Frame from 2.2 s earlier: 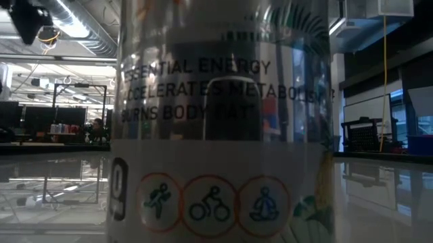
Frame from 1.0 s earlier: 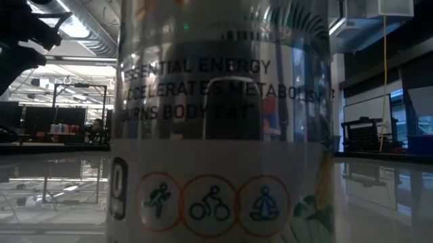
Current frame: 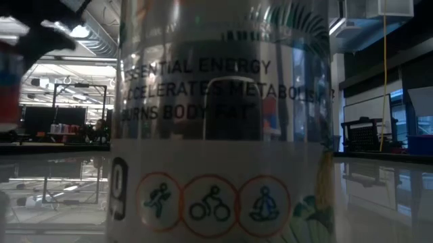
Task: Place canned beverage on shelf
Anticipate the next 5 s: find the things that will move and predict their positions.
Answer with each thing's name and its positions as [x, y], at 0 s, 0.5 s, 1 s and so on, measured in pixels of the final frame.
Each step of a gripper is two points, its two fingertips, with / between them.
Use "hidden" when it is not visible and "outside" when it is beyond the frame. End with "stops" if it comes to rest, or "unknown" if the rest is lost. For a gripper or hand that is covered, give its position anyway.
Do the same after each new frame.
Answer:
red strawberry Fanta can: [0, 84] [76, 77] [113, 111] [108, 112] [108, 112] [108, 112] [108, 112] [108, 112] [109, 112] [109, 111] [115, 108]
robot's left gripper: [18, 74]/outside [104, 69]/[70, 54] [133, 101]/[99, 90] [129, 99]/[90, 83] [163, 48]/[138, 19] outside outside [47, 8]/outside [40, 26]/outside [40, 27]/outside [40, 28]/outside
robot's right gripper: [264, 5]/[266, 29] [337, 29]/[327, 53] [348, 29]/[335, 55] [352, 25]/[334, 53] [349, 21]/[332, 51] outside/[283, 17] outside outside [97, 52]/[131, 77] [83, 78]/[118, 97] [79, 84]/[108, 99]

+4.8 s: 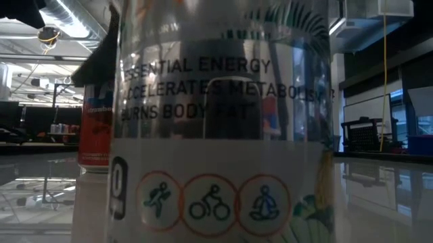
red strawberry Fanta can: [108, 111] [126, 103] hidden hidden hidden hidden hidden hidden hidden hidden hidden
robot's left gripper: [40, 28]/outside [41, 28]/outside [43, 27]/outside [44, 26]/outside [47, 27]/outside [49, 26]/outside [60, 25]/outside [60, 24]/outside [59, 25]/outside stops
robot's right gripper: [73, 82]/[109, 101] [91, 73]/[121, 89] [117, 4]/[141, 26] outside outside outside outside/[234, 2] [199, 25]/[209, 37] [191, 37]/[204, 48] [192, 41]/[207, 52] [191, 39]/[207, 50]

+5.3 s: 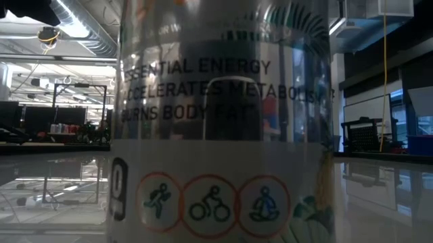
robot's left gripper: [56, 25]/outside [56, 25]/outside [56, 25]/outside [64, 27]/outside [64, 27]/outside [66, 27]/outside [67, 25]/outside [67, 25]/outside [64, 24]/outside [50, 21]/outside [63, 20]/outside
robot's right gripper: [190, 30]/[207, 43] [194, 2]/[208, 20] outside outside [420, 21]/outside outside outside outside outside/[423, 21] outside [268, 7]/[272, 15]

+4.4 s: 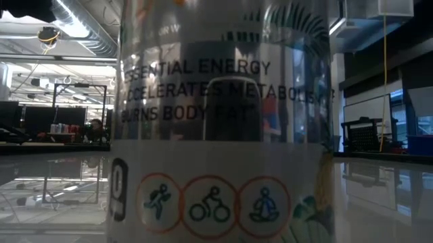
robot's left gripper: [51, 22]/outside [60, 20]/outside [70, 19]/outside [77, 20]/outside [76, 20]/outside stops
robot's right gripper: outside outside/[274, 7] [274, 32]/[277, 36] [264, 39]/[267, 44] [263, 47]/[266, 51] [255, 44]/[258, 49] [249, 44]/[252, 49] [259, 42]/[262, 46] [251, 45]/[254, 50] [258, 45]/[261, 49] [260, 45]/[263, 49]

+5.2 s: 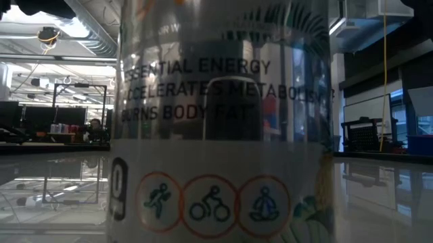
robot's left gripper: [74, 18]/outside [74, 18]/outside [75, 14]/outside [70, 14]/outside [69, 12]/outside [78, 25]/outside [69, 11]/outside [70, 9]/outside [66, 5]/outside outside [38, 1]/outside
robot's right gripper: [257, 44]/[259, 49] [249, 45]/[252, 50] [268, 27]/[271, 34] outside/[282, 1] outside [263, 24]/[262, 38] [239, 68]/[240, 77] [233, 63]/[235, 75] [212, 53]/[222, 70] outside/[232, 27] [246, 16]/[259, 39]

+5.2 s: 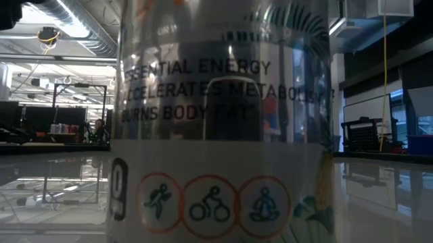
robot's left gripper: [39, 1]/outside [41, 1]/outside [42, 1]/outside [42, 1]/outside outside outside [53, 7]/outside [53, 8]/outside [54, 6]/outside [59, 5]/outside [62, 5]/outside
robot's right gripper: [236, 10]/[253, 38] [230, 25]/[248, 52] [227, 58]/[250, 76] [227, 44]/[248, 62] [309, 71]/[311, 82] [271, 78]/[283, 95] [241, 94]/[261, 101] [227, 108]/[243, 113] [220, 98]/[246, 108] [214, 87]/[240, 98] [202, 101]/[219, 107]

